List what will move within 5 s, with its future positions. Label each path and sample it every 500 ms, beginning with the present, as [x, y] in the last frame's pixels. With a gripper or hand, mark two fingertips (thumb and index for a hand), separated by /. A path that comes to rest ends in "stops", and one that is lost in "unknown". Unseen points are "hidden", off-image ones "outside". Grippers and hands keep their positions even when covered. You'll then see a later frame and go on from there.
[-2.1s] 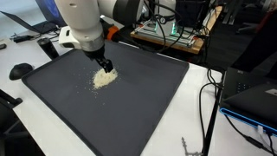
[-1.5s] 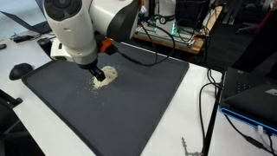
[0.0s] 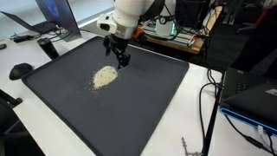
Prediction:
gripper: [107, 56]/[118, 68] [107, 53]/[118, 61] [108, 51]/[118, 57] [111, 52]/[121, 56] [111, 51]/[121, 54] [106, 50]/[116, 54] [104, 51]/[116, 55] [98, 51]/[112, 54] [88, 46]/[103, 46] [75, 39]/[89, 36] [75, 50]/[90, 46]

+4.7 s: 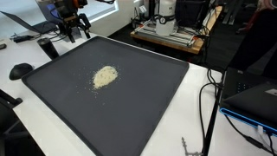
gripper: [74, 43]/[88, 39] [75, 52]/[90, 48] [75, 58]/[91, 57] [80, 62]/[94, 64] [89, 65]/[102, 70] [96, 63]/[108, 68] [98, 64]/[111, 68] [99, 66]/[113, 68] [101, 69]/[115, 69] [101, 69]/[114, 69] [101, 70]/[110, 70]

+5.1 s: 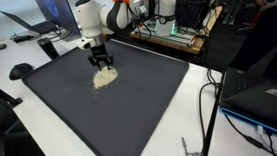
gripper: [101, 70]/[109, 70] [105, 70]/[106, 70] [105, 70]/[106, 70] [105, 70]/[106, 70] [105, 70]/[106, 70] [102, 69]/[108, 68] [94, 64]/[107, 64] [95, 58]/[109, 61] [100, 53]/[113, 58] [103, 50]/[115, 58] [97, 51]/[111, 61]

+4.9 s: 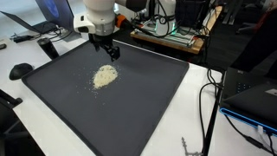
gripper: [98, 51]/[112, 61] [92, 52]/[107, 62] [86, 59]/[101, 70] [86, 65]/[100, 78] [92, 71]/[106, 83] [96, 73]/[110, 85] [98, 67]/[112, 77] [100, 67]/[115, 76] [106, 60]/[119, 67] [106, 52]/[118, 57] [111, 53]/[122, 57]

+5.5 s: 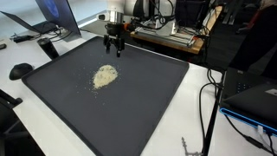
human hand: outside outside [263, 5]/[259, 9] [262, 5]/[258, 10] [264, 9]/[258, 16] [268, 15]/[259, 25] [269, 17]/[259, 28] [263, 8]/[258, 13] [264, 5]/[259, 10] outside outside
gripper: [108, 54]/[118, 57] [101, 53]/[109, 56] [93, 50]/[100, 51] [88, 51]/[95, 50] [86, 56]/[94, 55] [86, 61]/[95, 58] [84, 65]/[95, 61] [82, 67]/[95, 61] [81, 73]/[96, 65] [82, 76]/[99, 67] [83, 72]/[101, 70]

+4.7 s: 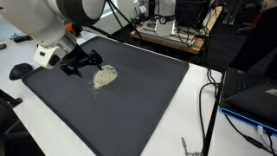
gripper: [82, 75]/[100, 69] [85, 70]/[102, 70] [90, 62]/[106, 67] [94, 61]/[109, 66] [101, 62]/[114, 67] [99, 62]/[113, 66] [97, 64]/[112, 66] [99, 70]/[113, 70] [101, 74]/[115, 74] [103, 75]/[113, 75] [106, 76]/[109, 76]

